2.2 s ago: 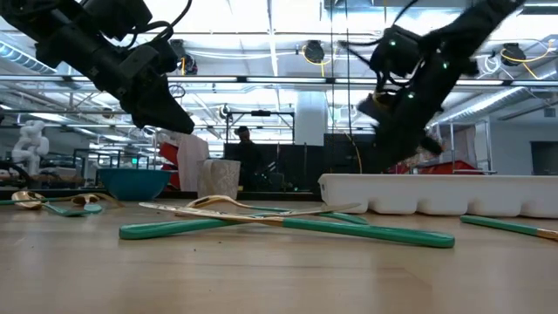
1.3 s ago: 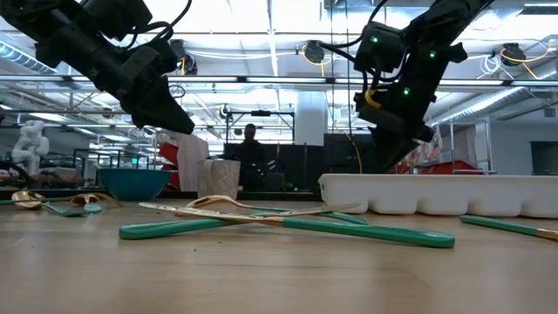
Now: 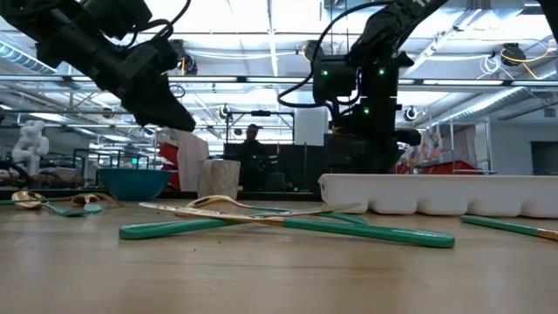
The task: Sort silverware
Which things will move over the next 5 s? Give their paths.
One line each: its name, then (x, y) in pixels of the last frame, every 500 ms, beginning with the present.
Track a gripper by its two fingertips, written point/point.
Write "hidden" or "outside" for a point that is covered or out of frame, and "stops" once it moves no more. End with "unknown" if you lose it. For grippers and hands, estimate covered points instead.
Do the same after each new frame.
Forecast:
green-handled gold spoon: hidden hidden hidden (392, 175) (397, 166) (396, 159) (388, 158) (388, 158) (392, 161) (391, 167) hidden
robot's right gripper: (367, 191)/(376, 189) (362, 191)/(372, 189) (369, 209)/(378, 207) (373, 198)/(373, 198) (373, 165)/(373, 165) (379, 133)/(379, 133) (361, 150)/(361, 150) (376, 164)/(376, 164) (381, 169)/(381, 169) (375, 176)/(375, 176) (380, 189)/(380, 189)

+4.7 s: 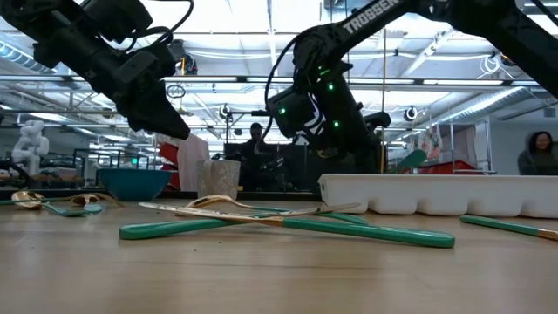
robot's left gripper: (187, 137)/(188, 133) (187, 137)/(188, 132) (187, 137)/(188, 133) (186, 137)/(188, 133) (223, 155)/(228, 149) (274, 175)/(278, 173) (308, 182)/(312, 180) (330, 172)/(334, 170) (306, 172)/(309, 170) (234, 41)/(233, 36) outside
robot's right gripper: (378, 181)/(378, 181) (379, 190)/(379, 189) (367, 193)/(371, 185) (342, 137)/(345, 131) outside/(404, 4) (421, 19)/(426, 21) (422, 19)/(426, 21) (422, 19)/(426, 21) (424, 10)/(427, 16) (459, 89)/(452, 98) (361, 58)/(348, 67)

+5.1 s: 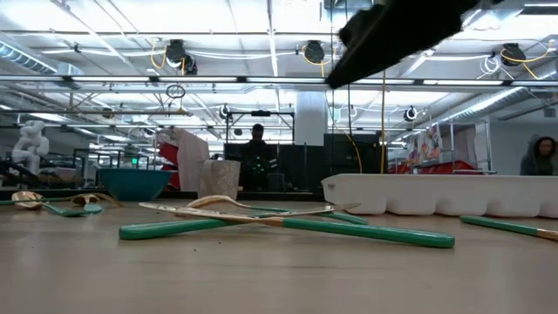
green-handled gold knife: (297, 224) (297, 224) (297, 224) (277, 221) (275, 185) (299, 98) (355, 17) (411, 27) (445, 79) (449, 126) (454, 157)
robot's right gripper: (345, 71)/(332, 80) (299, 114)/(288, 124) (287, 159)/(285, 165) (285, 232)/(284, 227) (291, 233)/(290, 233) (308, 127)/(308, 127) (354, 1)/(354, 1) (414, 33)/(414, 33) (442, 82)/(442, 82) (436, 127)/(436, 127) (450, 159)/(450, 159)

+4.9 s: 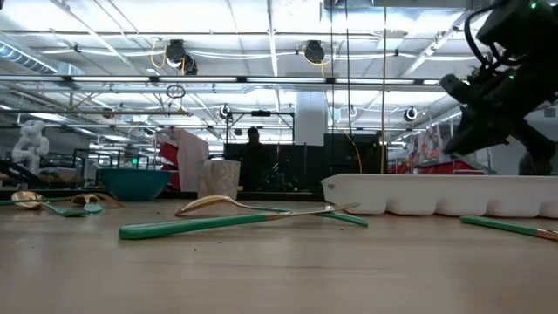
green-handled gold knife: (453, 154) (455, 168) hidden hidden hidden hidden hidden hidden hidden hidden hidden
robot's left gripper: outside outside outside outside outside outside outside outside outside (185, 76)/(185, 75) (141, 155)/(145, 159)
robot's right gripper: (447, 152)/(447, 152) (455, 177)/(455, 177) (460, 188)/(460, 188) (458, 189)/(458, 189) (461, 194)/(461, 194) (462, 196)/(462, 196) (459, 195)/(462, 196) (450, 189)/(461, 195) (401, 107)/(408, 113) (420, 72)/(423, 77) (436, 72)/(437, 77)

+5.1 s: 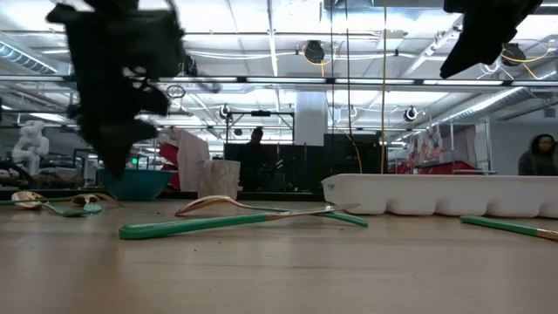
green-handled gold fork: (59, 200) (59, 200) (59, 200) (59, 200) (59, 200) (96, 175) (185, 15) hidden hidden hidden hidden
robot's left gripper: (116, 175)/(120, 178) (84, 162)/(89, 161) (69, 187)/(74, 187) (67, 200)/(71, 201) (67, 206)/(68, 207) (102, 179)/(103, 179) outside outside outside outside outside
robot's right gripper: (440, 71)/(440, 76) (446, 69)/(445, 74) (446, 69)/(445, 74) (446, 69)/(445, 74) (446, 69)/(445, 74) (443, 67)/(442, 71) (431, 34)/(426, 41) outside outside outside outside

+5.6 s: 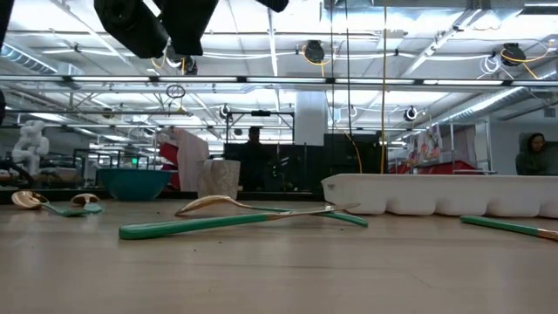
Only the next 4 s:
robot's left gripper: outside outside outside outside outside outside outside (312, 64)/(304, 30) (290, 72)/(282, 38)
robot's right gripper: outside outside outside outside outside outside outside outside (364, 37)/(364, 37)

